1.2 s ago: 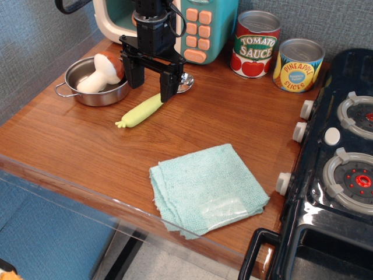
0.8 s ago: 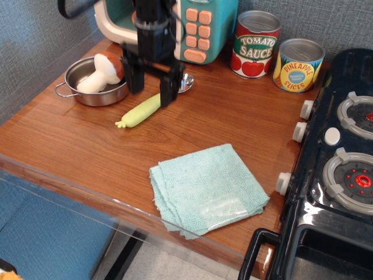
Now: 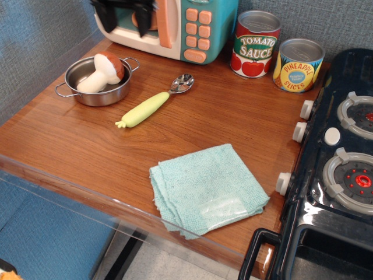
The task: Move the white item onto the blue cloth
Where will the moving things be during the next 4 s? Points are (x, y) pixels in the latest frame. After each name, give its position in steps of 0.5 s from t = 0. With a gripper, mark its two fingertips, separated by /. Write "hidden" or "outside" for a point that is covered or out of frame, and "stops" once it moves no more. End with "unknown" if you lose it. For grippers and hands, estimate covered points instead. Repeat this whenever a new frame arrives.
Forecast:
white plush mushroom with brown cap: (103, 73) (102, 73) (99, 73) (97, 73) (111, 62) (157, 125) (182, 160) (189, 172) (188, 173)
black robot gripper: (109, 31)/(143, 36) (87, 40)/(120, 46) (83, 63)/(117, 69) (90, 71)/(118, 77) (105, 56)/(131, 63) (152, 115)/(177, 130) (162, 134)/(192, 154) (153, 128)/(189, 150) (143, 119)/(182, 141)

